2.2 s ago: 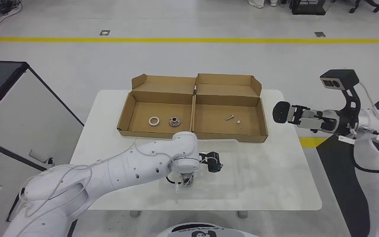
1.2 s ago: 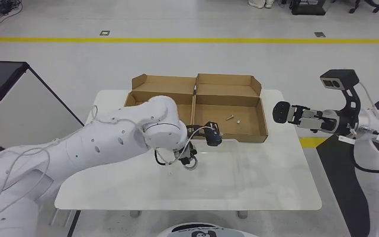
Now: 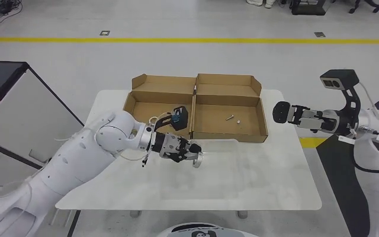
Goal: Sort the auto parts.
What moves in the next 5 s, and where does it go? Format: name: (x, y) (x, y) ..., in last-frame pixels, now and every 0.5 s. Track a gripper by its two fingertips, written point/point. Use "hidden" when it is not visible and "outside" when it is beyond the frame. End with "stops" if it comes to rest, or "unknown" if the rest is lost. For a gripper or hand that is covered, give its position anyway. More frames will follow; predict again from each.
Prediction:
silver metal ring: (198, 159) (186, 145) (165, 133) (138, 123) (126, 122) (123, 120) (123, 120) (123, 120) (123, 120) (126, 121) (119, 124)
robot's left gripper: (201, 156)/(201, 156) (194, 142)/(194, 142) (177, 127)/(176, 128) (153, 118)/(152, 118) (141, 114)/(140, 115) (138, 112)/(137, 113) (138, 112)/(137, 113) (138, 112)/(137, 113) (138, 112)/(137, 113) (141, 113)/(140, 114) (142, 119)/(141, 120)

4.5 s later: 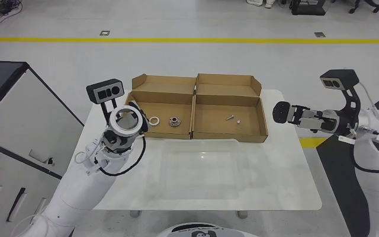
silver metal ring: (126, 121) (119, 124) (109, 120) (144, 137) (123, 130) (123, 130) (141, 127) (213, 109) (218, 83) (210, 74) (197, 76)
robot's left gripper: (141, 113)/(140, 114) (142, 119)/(141, 120) (126, 113)/(125, 113) (158, 130)/(157, 131) (140, 123)/(138, 123) (140, 123)/(139, 123) (152, 123)/(151, 124) (221, 110)/(221, 110) (222, 74)/(222, 74) (202, 75)/(202, 75) (198, 74)/(198, 74)

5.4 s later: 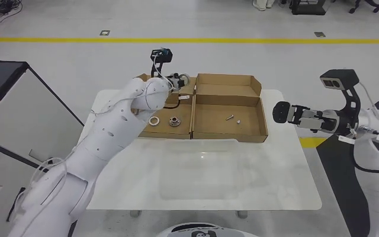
silver metal ring: (184, 80) hidden hidden hidden hidden hidden hidden hidden (170, 111) stops
robot's left gripper: (180, 81)/(181, 81) (166, 97)/(166, 97) (163, 106)/(164, 106) (160, 108)/(160, 108) (159, 111)/(161, 111) (146, 110)/(174, 109) (145, 102)/(174, 100) (151, 87)/(180, 85) (161, 82)/(186, 83) (165, 92)/(188, 97) (146, 100)/(164, 109)

